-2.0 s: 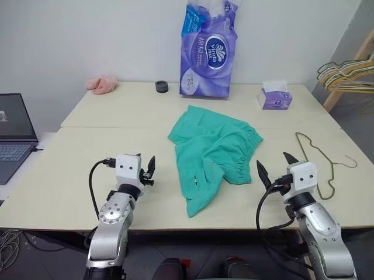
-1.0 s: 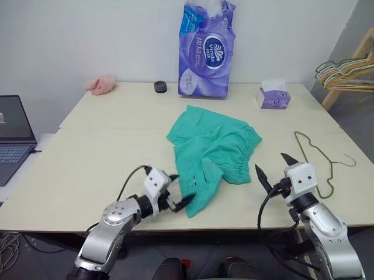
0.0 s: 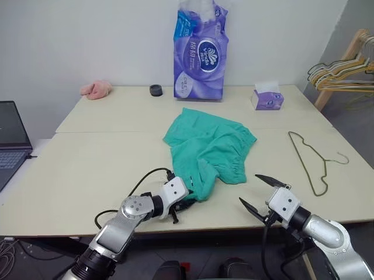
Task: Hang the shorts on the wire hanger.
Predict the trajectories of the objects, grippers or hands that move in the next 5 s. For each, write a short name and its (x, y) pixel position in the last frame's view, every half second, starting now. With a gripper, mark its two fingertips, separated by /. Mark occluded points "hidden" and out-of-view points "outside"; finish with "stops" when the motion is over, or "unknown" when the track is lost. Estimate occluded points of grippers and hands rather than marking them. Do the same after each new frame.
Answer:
green shorts: (207, 151) (206, 146) (203, 149) (202, 152) (206, 99) (207, 76) (200, 157) (197, 175) (197, 181) (199, 183) (195, 184)
olive green wire hanger: (315, 162) (314, 160) (312, 160) (312, 158) (313, 155) (310, 151) (306, 152) (312, 156) (312, 156) (315, 157) (308, 153)
left gripper: (195, 196)/(197, 200) (173, 170)/(175, 173) (167, 176)/(169, 178) (167, 174)/(168, 177) (173, 147)/(174, 149) outside (157, 207)/(157, 209) (159, 227)/(156, 237) (166, 218)/(160, 244) (199, 165)/(203, 194) (210, 149)/(218, 176)
right gripper: (239, 197)/(255, 175) (227, 188)/(238, 167) (232, 180)/(237, 167) (245, 161)/(245, 158) (261, 84)/(261, 81) (266, 68)/(266, 65) (244, 170)/(244, 167) (249, 195)/(247, 186) (259, 210)/(252, 184) (277, 172)/(288, 152) (309, 173)/(323, 166)

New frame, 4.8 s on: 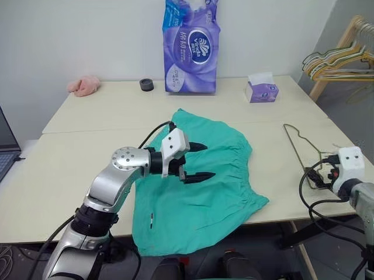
olive green wire hanger: (310, 155) (306, 152) (302, 151) (299, 149) (257, 131) (230, 134) (213, 137) (213, 138) (217, 145) (228, 158) (242, 163)
left gripper: (207, 148)/(216, 174) (214, 152)/(220, 180) (214, 153)/(221, 180) (214, 152)/(221, 178) (186, 115)/(199, 131) (184, 143)/(192, 157) (183, 162)/(187, 170) (185, 165)/(187, 168) (188, 165)/(190, 168) (192, 170)/(194, 173) (190, 164)/(193, 169)
right gripper: (306, 170)/(322, 163) (312, 176)/(325, 170) (308, 176)/(317, 171) (304, 180)/(306, 175) (287, 145)/(288, 141) (265, 141)/(265, 138) (251, 141)/(251, 138) (247, 154)/(249, 144) (249, 164)/(258, 144) (251, 181)/(257, 164) (260, 191)/(263, 177)

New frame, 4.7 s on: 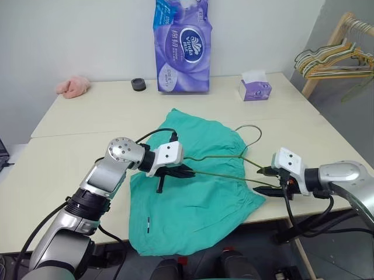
olive green wire hanger: (233, 163) (249, 163) (265, 162) (286, 171) (285, 178) (281, 177) (282, 159) (269, 167) (257, 161) (262, 157) (252, 155)
left gripper: (194, 171)/(195, 175) (188, 158)/(191, 165) (181, 145)/(187, 155) (183, 157)/(188, 167) (190, 153)/(195, 164) (185, 133)/(192, 145) (185, 138)/(192, 149) (186, 139)/(192, 150) (182, 135)/(189, 146) (182, 132)/(190, 142) (187, 130)/(193, 141)
right gripper: (252, 188)/(257, 171) (264, 192)/(267, 181) (276, 196)/(278, 191) (292, 209)/(293, 206) (291, 217)/(291, 214) (288, 217)/(288, 214) (292, 195)/(293, 192) (284, 204)/(285, 201) (283, 187)/(284, 184) (278, 189)/(279, 187) (264, 190)/(266, 187)

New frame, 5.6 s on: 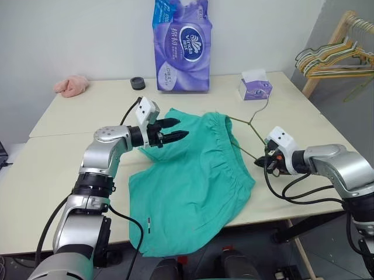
green shorts: (189, 180) (186, 181) (186, 184) (185, 186) (186, 187) (186, 186) (185, 186) (186, 186) (189, 187) (197, 188) (200, 187)
olive green wire hanger: (241, 132) (226, 141) (219, 147) (217, 149) (216, 153) (219, 155) (220, 152) (219, 145) (218, 137) (209, 150) (214, 145)
left gripper: (181, 121)/(189, 132) (179, 115)/(183, 138) (188, 130)/(189, 153) (188, 141)/(193, 159) (192, 154)/(194, 155) (191, 154)/(194, 156) (192, 152)/(194, 154) (190, 147)/(192, 149) (188, 142)/(189, 145) (181, 158)/(182, 160) (186, 148)/(187, 150)
right gripper: (254, 163)/(255, 160) (247, 163)/(248, 161) (244, 165)/(245, 163) (243, 164)/(244, 161) (250, 168)/(249, 160) (262, 187)/(267, 168) (244, 194)/(262, 184) (239, 189)/(251, 184) (246, 181)/(247, 178) (255, 177)/(257, 175) (259, 183)/(261, 181)

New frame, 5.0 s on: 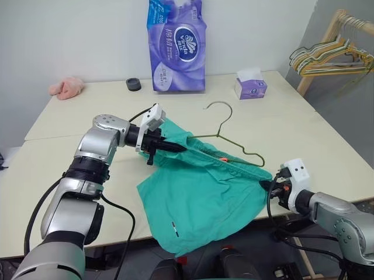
green shorts: (200, 187) (203, 187) (205, 187) (207, 187) (206, 187) (202, 186) (202, 186) (203, 186) (204, 186) (204, 185) (237, 188)
olive green wire hanger: (214, 145) (217, 146) (216, 151) (214, 157) (212, 161) (213, 162) (213, 162) (213, 162) (212, 163) (210, 159) (243, 164)
left gripper: (186, 148)/(187, 150) (187, 150)/(188, 152) (185, 156)/(186, 158) (182, 162)/(183, 164) (181, 161)/(182, 163) (183, 159)/(185, 162) (182, 160)/(184, 162) (182, 161)/(184, 163) (182, 162)/(184, 164) (178, 150)/(180, 154) (173, 133)/(178, 145)
right gripper: (259, 183)/(261, 181) (262, 184)/(264, 182) (265, 186)/(266, 184) (268, 187)/(270, 185) (267, 189)/(269, 187) (256, 184)/(258, 182) (247, 182)/(249, 180) (241, 185)/(242, 183) (234, 187)/(236, 185) (233, 183)/(234, 180) (274, 186)/(275, 184)

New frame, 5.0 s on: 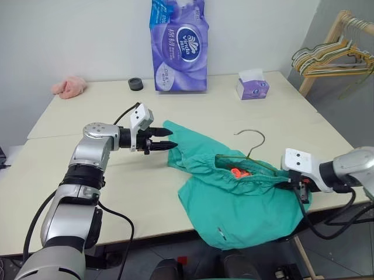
green shorts: (237, 188) (240, 189) (251, 186) (282, 177) (349, 147) (365, 140) (371, 141) (369, 144) (368, 143) (368, 152) (369, 162)
olive green wire hanger: (243, 164) (250, 162) (280, 148) (316, 149) hidden hidden hidden hidden hidden hidden hidden
left gripper: (173, 133)/(178, 145) (185, 140)/(188, 152) (211, 133)/(215, 147) (263, 121)/(269, 140) (317, 108)/(325, 133) (340, 100)/(349, 126) (354, 87)/(363, 114) (369, 57)/(373, 83) (373, 47)/(373, 75) (328, 70)/(333, 94) (271, 99)/(281, 116)
right gripper: (274, 186)/(275, 184) (278, 187)/(279, 185) (289, 189)/(290, 187) (304, 195)/(306, 194) outside outside outside outside outside outside outside

